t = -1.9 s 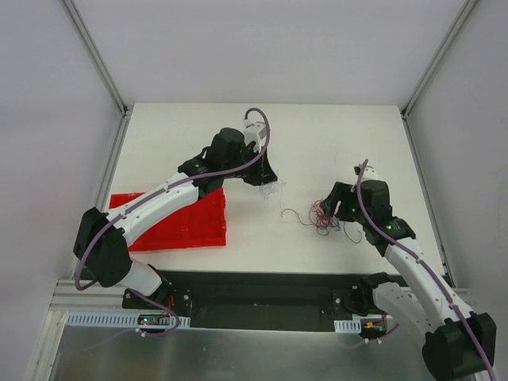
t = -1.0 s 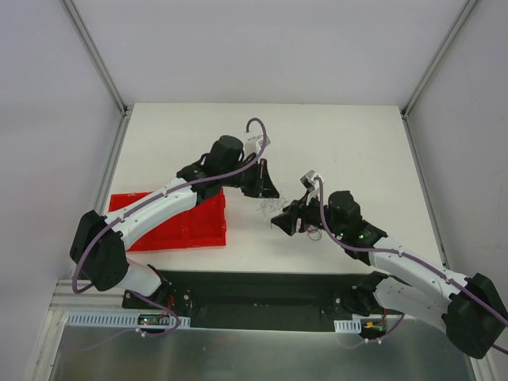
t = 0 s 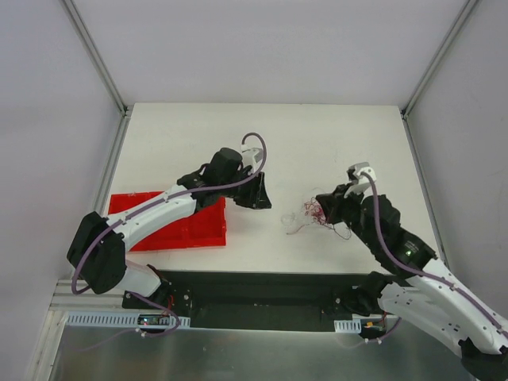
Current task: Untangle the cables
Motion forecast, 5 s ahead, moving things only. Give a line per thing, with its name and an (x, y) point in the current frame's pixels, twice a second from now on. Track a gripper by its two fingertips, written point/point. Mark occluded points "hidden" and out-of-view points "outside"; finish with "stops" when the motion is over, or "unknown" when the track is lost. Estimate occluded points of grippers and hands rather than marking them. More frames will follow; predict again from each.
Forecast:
thin white cable: (300, 213) (321, 184) (329, 164) (339, 139) (358, 116) (295, 156) (233, 152) (174, 171) (159, 195) (152, 213) (162, 218)
thin white cable: (291, 220) (293, 245) stops
dark purple cable: (332, 222) (311, 227) (310, 227) (310, 227) (310, 227) (310, 227) (310, 227) (310, 227) (310, 227) (310, 227) hidden
red and dark cable tangle: (317, 216) (306, 224) (305, 224) (304, 223) (304, 223) (304, 223) (304, 223) (304, 223) (304, 223) (304, 223) hidden
robot's left gripper: (265, 203)/(272, 206) (292, 182)/(307, 202) (309, 158)/(327, 176) (306, 177)/(312, 180) (288, 188)/(296, 193) (260, 175)/(278, 194) (178, 185)/(200, 214) (140, 201)/(162, 230) (131, 198)/(159, 218) (120, 187)/(152, 200) (124, 175)/(160, 185)
robot's right gripper: (318, 196)/(318, 196) (341, 159)/(341, 159) (330, 162)/(330, 162) (350, 131)/(350, 131) (367, 103)/(367, 103) (307, 141)/(307, 141) (230, 145)/(230, 145) (172, 162)/(172, 162) (156, 188)/(156, 188) (151, 196)/(151, 196) (160, 212)/(160, 212)

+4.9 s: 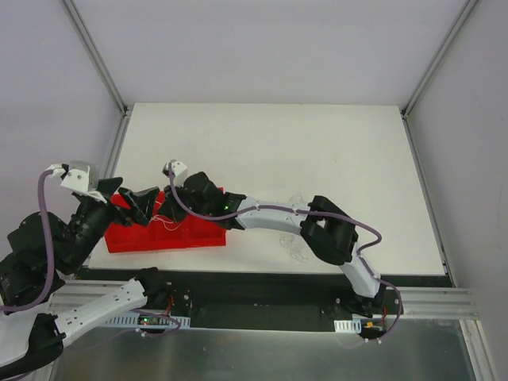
robot's left gripper: (123, 176)/(158, 187) (127, 171)/(164, 178) (149, 168)/(187, 174) (156, 188)/(189, 185) (147, 232)/(164, 218) (144, 228)/(153, 220) (144, 223)/(149, 219) (144, 220)/(144, 220) (154, 200)/(155, 200) (173, 204)/(173, 203) (162, 208)/(176, 201)
robot's right gripper: (158, 210)/(158, 210) (170, 212)/(174, 208) (192, 218)/(207, 205) (247, 213)/(264, 205) (282, 206)/(296, 206) (293, 211)/(307, 211) (295, 211)/(308, 212) (297, 211)/(310, 211) stops

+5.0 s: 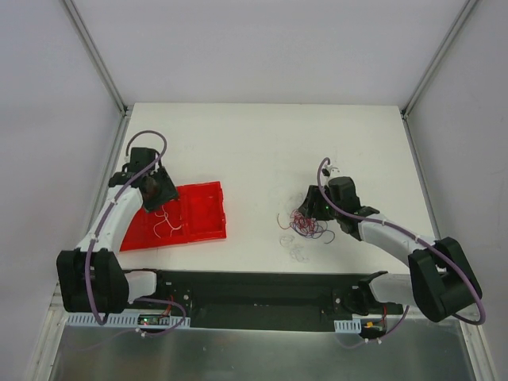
thin white cable: (294, 248) (294, 248) (294, 248) (293, 247) (292, 244) (286, 233) (278, 213) (272, 196) (268, 181) (266, 186) (264, 199)
robot's left gripper: (162, 206)/(177, 199) (227, 188)/(244, 189) (282, 233)/(294, 238) (289, 237)/(292, 239) (288, 238)/(289, 239) (289, 232)/(289, 232) (269, 198)/(269, 199) (254, 169)/(255, 169) (252, 167)/(252, 167) (255, 171)/(255, 171) (246, 179)/(252, 182)
robot's right gripper: (300, 209)/(312, 210) (307, 214)/(324, 215) (306, 225)/(321, 226) (311, 227)/(327, 228) (289, 251)/(302, 247) (296, 248)/(296, 248) (302, 223)/(302, 223) (302, 226)/(306, 226) (287, 208)/(304, 196) (271, 201)/(283, 185) (273, 194)/(273, 194)

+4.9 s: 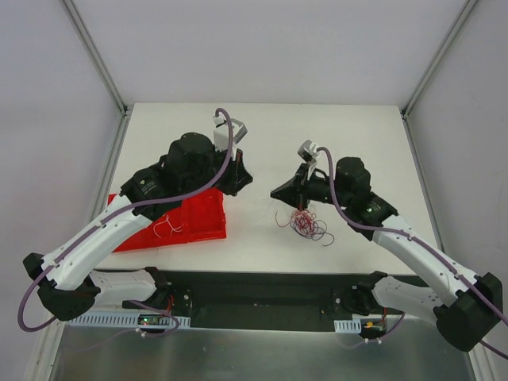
thin white cable: (264, 198) (267, 205) (268, 227) (281, 197) (290, 183) (262, 234) (261, 234) (263, 236) (272, 222) (286, 195) (291, 187)
robot's left gripper: (252, 177)/(252, 177) (248, 185)/(264, 201) (277, 208)/(279, 216) (276, 211)/(277, 212) (276, 208)/(277, 208) (260, 239)/(261, 239) (263, 225)/(263, 225) (261, 224)/(261, 225) (264, 217)/(264, 217) (263, 219)/(263, 220) (247, 217)/(252, 226)
robot's right gripper: (271, 193)/(271, 193) (279, 204)/(279, 204) (283, 209)/(283, 209) (298, 180)/(298, 180) (310, 143)/(310, 143) (325, 106)/(325, 106) (272, 213)/(277, 202) (260, 226)/(260, 221) (267, 208)/(267, 208) (284, 172)/(284, 172) (288, 158)/(288, 158)

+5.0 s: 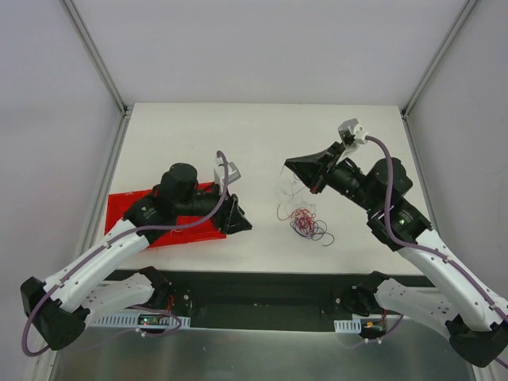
thin white cable: (291, 187) (284, 200) (277, 209) (266, 212) (236, 210) (174, 205) (165, 208) (166, 218) (169, 216) (169, 218) (168, 220)
robot's left gripper: (246, 214)/(253, 225) (253, 186)/(264, 202) (272, 182)/(278, 201) (280, 194)/(280, 194) (242, 195)/(242, 195) (176, 177)/(176, 177) (163, 194)/(164, 194) (154, 212)/(165, 205) (145, 209)/(169, 193) (163, 217)/(172, 212) (160, 216)/(163, 215)
robot's right gripper: (287, 160)/(287, 160) (277, 177)/(277, 177) (269, 185)/(269, 185) (267, 179)/(267, 179) (280, 185)/(298, 174) (287, 192)/(307, 184) (293, 196)/(313, 189) (294, 203)/(314, 195) (296, 209)/(316, 202) stops

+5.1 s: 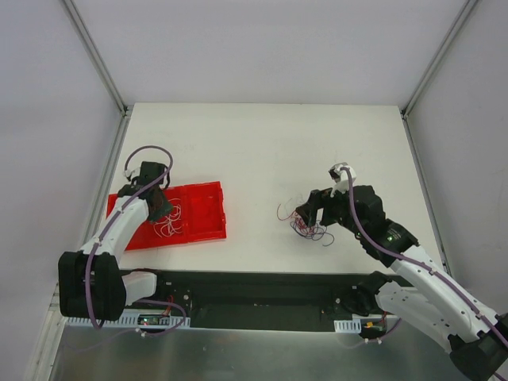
dark purple cable: (310, 228) (310, 228) (310, 228) (312, 225) (316, 219) (328, 190) (345, 169) (312, 186) (289, 196) (282, 198) (283, 198)
red and dark cable tangle: (305, 225) (305, 225) (305, 225) (304, 223) (303, 220) (293, 215) (276, 213) (272, 212) stops
robot's left gripper: (158, 217)/(164, 213) (159, 194)/(181, 184) (252, 200)/(264, 203) (296, 220)/(308, 225) (307, 218)/(320, 218) (290, 216)/(302, 216) (275, 209)/(288, 209) (268, 181)/(280, 194) (267, 193)/(275, 210) (275, 201)/(278, 210) (274, 199)/(274, 199)
robot's right gripper: (298, 208)/(318, 202) (301, 211)/(321, 208) (314, 226)/(330, 228) (323, 226)/(329, 227) (327, 216)/(327, 216) (346, 157)/(346, 157) (386, 131)/(386, 131) (326, 176)/(326, 176) (297, 188)/(297, 188) (297, 182)/(297, 182) (295, 185)/(301, 180)

